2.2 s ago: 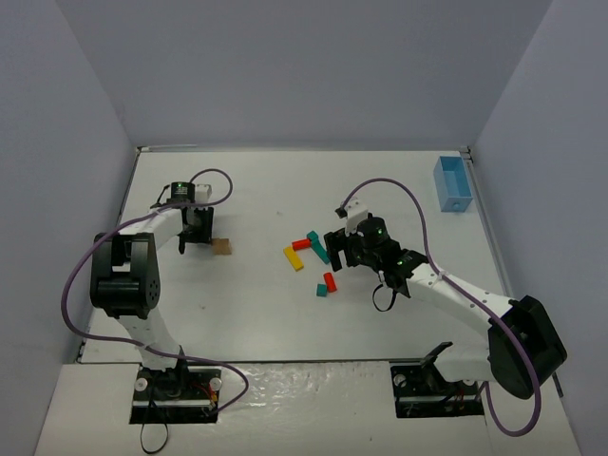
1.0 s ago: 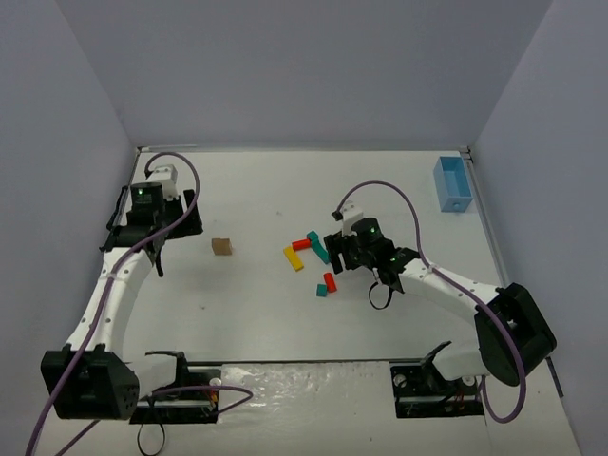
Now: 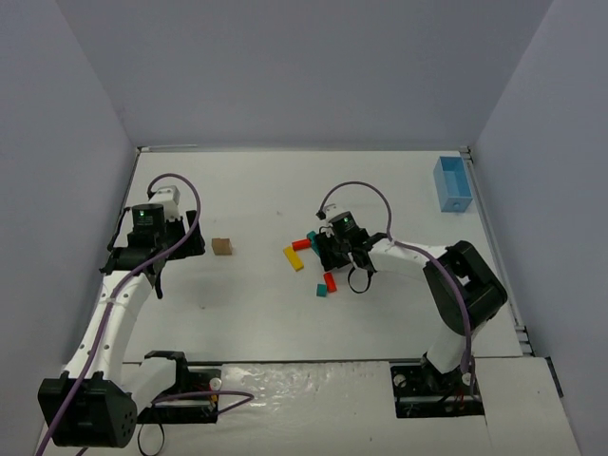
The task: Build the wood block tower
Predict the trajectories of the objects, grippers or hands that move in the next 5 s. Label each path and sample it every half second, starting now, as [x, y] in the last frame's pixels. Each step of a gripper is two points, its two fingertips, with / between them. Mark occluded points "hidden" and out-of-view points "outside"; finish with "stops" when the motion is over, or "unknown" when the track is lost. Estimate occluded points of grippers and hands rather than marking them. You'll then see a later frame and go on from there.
teal arch block: [320, 252] [320, 252] [302, 245] [287, 251] [285, 259] [285, 259] [286, 258] [286, 258] [282, 260] [277, 264] [230, 238]
left gripper: [203, 252]/[173, 257] [205, 252]/[174, 257] [225, 235]/[205, 247] [267, 238]/[253, 253] [286, 247]/[275, 261] [285, 250]/[277, 261] [284, 251]/[277, 262] [282, 253]/[277, 262] [278, 255]/[273, 265] [273, 258]/[268, 268] [222, 236]/[219, 246]
right gripper: [326, 269]/[335, 260] [326, 266]/[333, 258] [307, 257]/[313, 247] [293, 262]/[298, 252] [292, 270]/[295, 258] [292, 270]/[296, 258] [293, 269]/[296, 257] [293, 268]/[296, 256] [301, 277]/[293, 256] [310, 288]/[291, 260] [327, 276]/[311, 249]

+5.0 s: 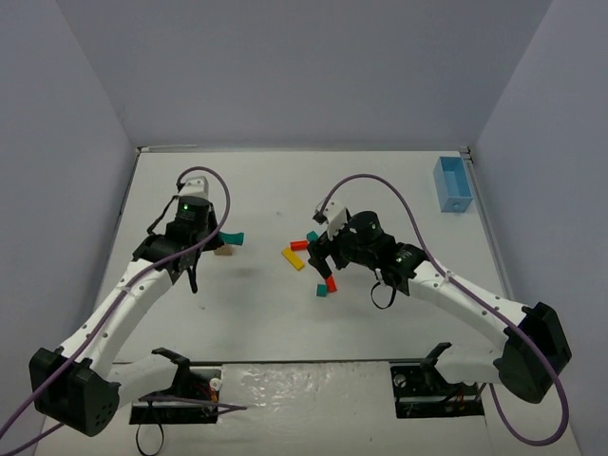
left gripper: [222, 236]/[219, 246] [213, 234]/[211, 243] [214, 237]/[212, 246] [211, 235]/[209, 245] [211, 236]/[209, 246] [211, 237]/[209, 247] [211, 237]/[209, 247] [210, 237]/[209, 247] [210, 237]/[209, 247] [213, 235]/[207, 249] [228, 230]/[212, 244]
right gripper: [327, 276]/[311, 249] [339, 261]/[330, 231] stops

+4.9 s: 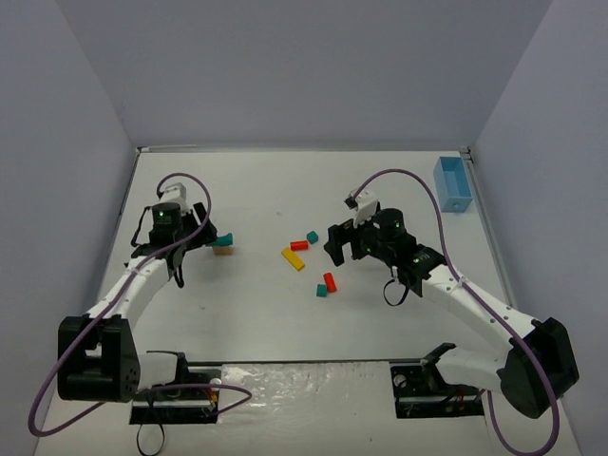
left gripper: [216, 231]/[201, 247] [278, 228]/[257, 233] [302, 255]/[281, 242] [304, 264]/[280, 248] [306, 264]/[278, 249] [307, 263]/[275, 249] [310, 263]/[271, 251] [310, 260]/[266, 250] [296, 246]/[252, 240] [282, 232]/[238, 229] [265, 224]/[219, 224]
right gripper: [338, 264]/[331, 232] [343, 260]/[340, 227] [356, 264]/[358, 231] stops

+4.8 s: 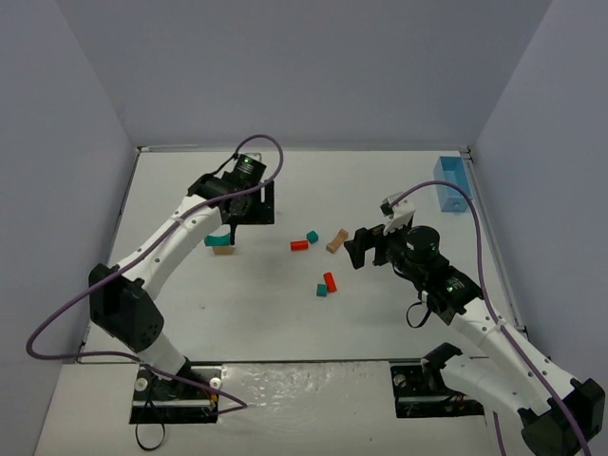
left gripper: [273, 222]/[228, 222] [249, 226]/[202, 227] [237, 230]/[190, 231] stops

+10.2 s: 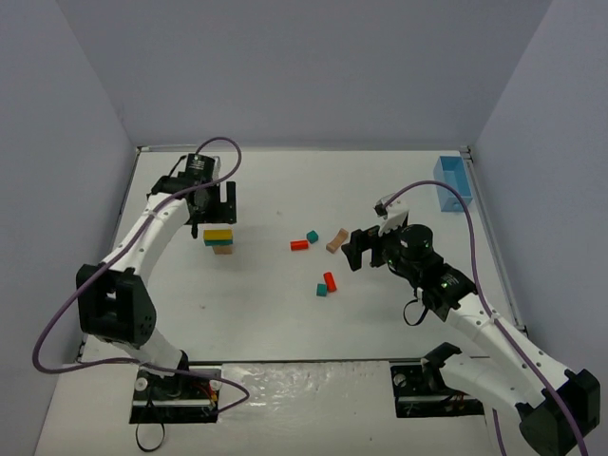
small teal cube: [313, 237] [313, 237] hidden [313, 237] [313, 237] [313, 237] [313, 237] hidden [209, 229] stops
left gripper: [235, 222]/[186, 222] [276, 242]/[238, 228] [310, 244]/[280, 227] [321, 244]/[298, 230] [319, 241]/[305, 233] [318, 237]/[306, 230] [317, 240]/[305, 232] [311, 226]/[299, 220] [246, 227]/[232, 225] [214, 229]/[199, 229] [214, 231]/[199, 231]
right gripper: [354, 270]/[354, 235] [359, 267]/[362, 232] [363, 267]/[368, 233] [365, 268]/[369, 233] [365, 269]/[369, 234] stops

